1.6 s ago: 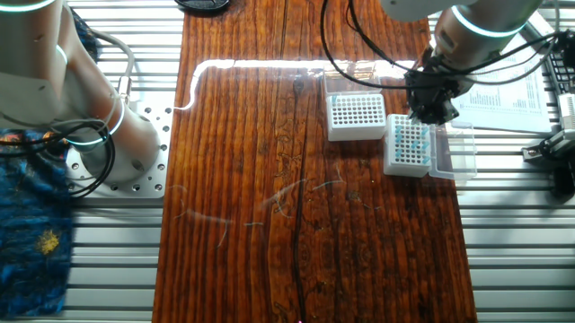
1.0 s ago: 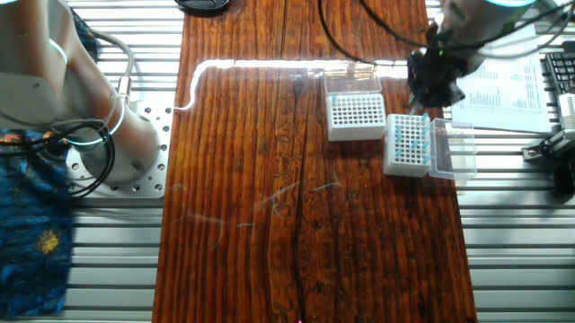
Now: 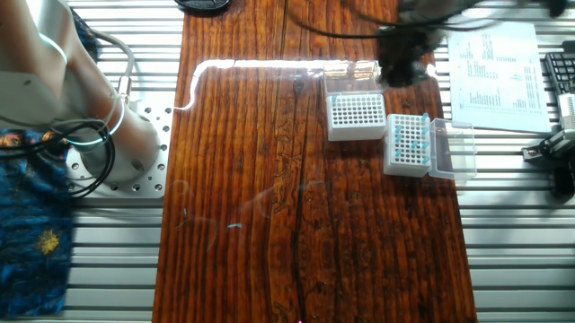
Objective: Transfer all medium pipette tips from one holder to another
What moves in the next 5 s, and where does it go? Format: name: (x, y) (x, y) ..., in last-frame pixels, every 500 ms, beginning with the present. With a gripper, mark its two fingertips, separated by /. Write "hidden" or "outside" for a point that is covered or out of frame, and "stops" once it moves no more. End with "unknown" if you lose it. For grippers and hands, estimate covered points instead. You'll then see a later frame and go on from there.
blue pipette tip: (382, 86) (372, 87) (361, 89) (351, 90) (348, 91) (348, 92) (348, 92) (348, 92) (349, 92) (349, 94) (349, 97)
gripper: (376, 83)/(377, 85) (364, 83)/(365, 85) (357, 84)/(358, 85) (353, 84)/(354, 86) stops

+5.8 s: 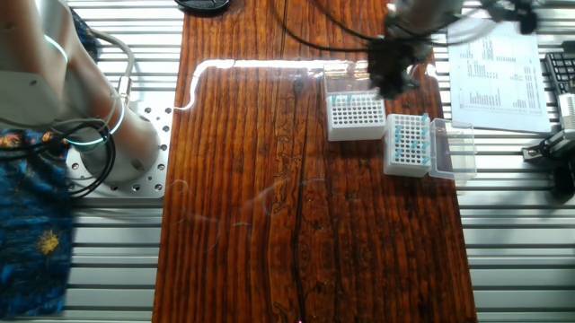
blue pipette tip: (398, 131) (398, 131) (398, 131) (398, 131) (398, 131) (398, 131) (398, 131) (398, 131) (398, 128) (400, 113) (396, 96)
gripper: (370, 89)/(375, 98) (391, 102)/(396, 110) (395, 107)/(401, 115) (404, 114)/(409, 121) (399, 123)/(405, 130) (399, 125)/(405, 132) (398, 127)/(404, 133) (399, 128)/(402, 131) (400, 126)/(402, 127) (400, 110)/(402, 112) (398, 88)/(400, 89)

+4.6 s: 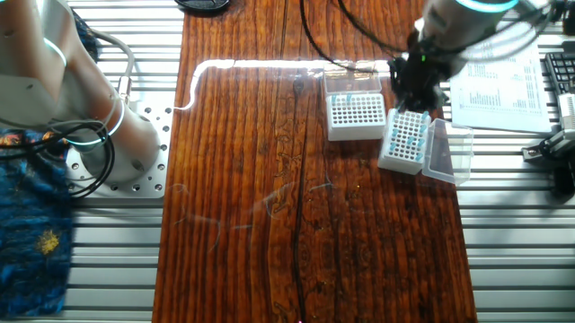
blue pipette tip: (401, 109) (395, 92) (386, 90) (379, 89) (372, 88) (367, 87) (366, 88) (367, 90) (366, 93) (365, 95) (364, 97)
gripper: (400, 106)/(401, 108) (398, 86)/(400, 88) (389, 83)/(390, 85) (381, 84)/(382, 86) (373, 82)/(374, 84) (369, 81)/(370, 83) (370, 81)/(371, 83) (370, 84)/(371, 85) stops

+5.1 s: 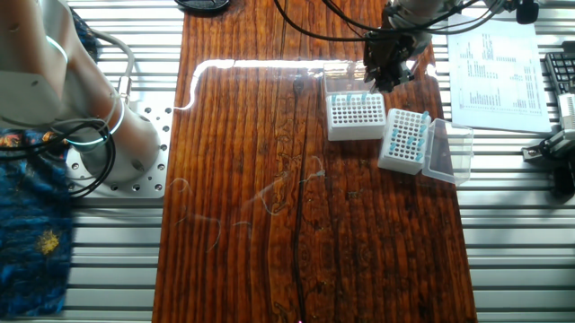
gripper: (371, 86)/(373, 89) (371, 86)/(373, 89) (371, 86)/(373, 89) (374, 91)/(379, 98) (395, 115)/(400, 122) (401, 116)/(401, 117) (408, 112)/(414, 119) (414, 113)/(420, 120) (420, 112)/(426, 119) (422, 113)/(428, 120) (424, 115)/(426, 117)

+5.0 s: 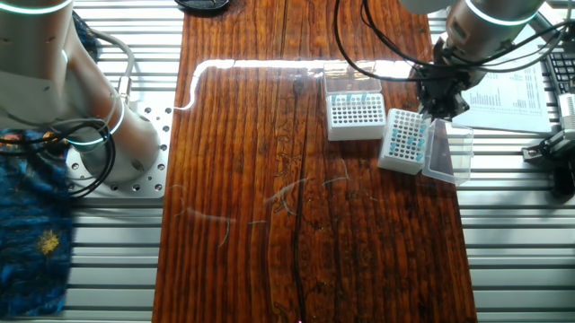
blue pipette tip: (425, 116) (429, 111) (428, 108) (424, 105) (412, 100) (398, 89) (389, 86) (385, 88) stops
gripper: (424, 115)/(426, 117) (428, 112)/(429, 114) (428, 106)/(430, 108) (427, 98)/(428, 99) (413, 92)/(414, 94) (397, 78)/(398, 80) (392, 80)/(393, 82) (387, 82)/(388, 84) stops

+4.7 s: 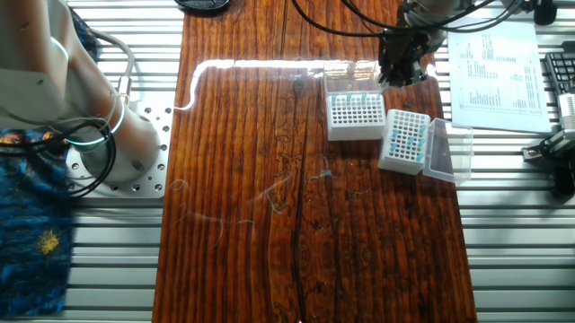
gripper: (384, 85)/(385, 86) (383, 85)/(384, 86) (382, 82)/(386, 89) (383, 84)/(387, 92) (391, 107)/(391, 107) (394, 115)/(394, 115) (398, 115)/(398, 115) (397, 116)/(397, 116) (398, 119)/(398, 119) (400, 121)/(400, 121) (404, 122)/(404, 122)

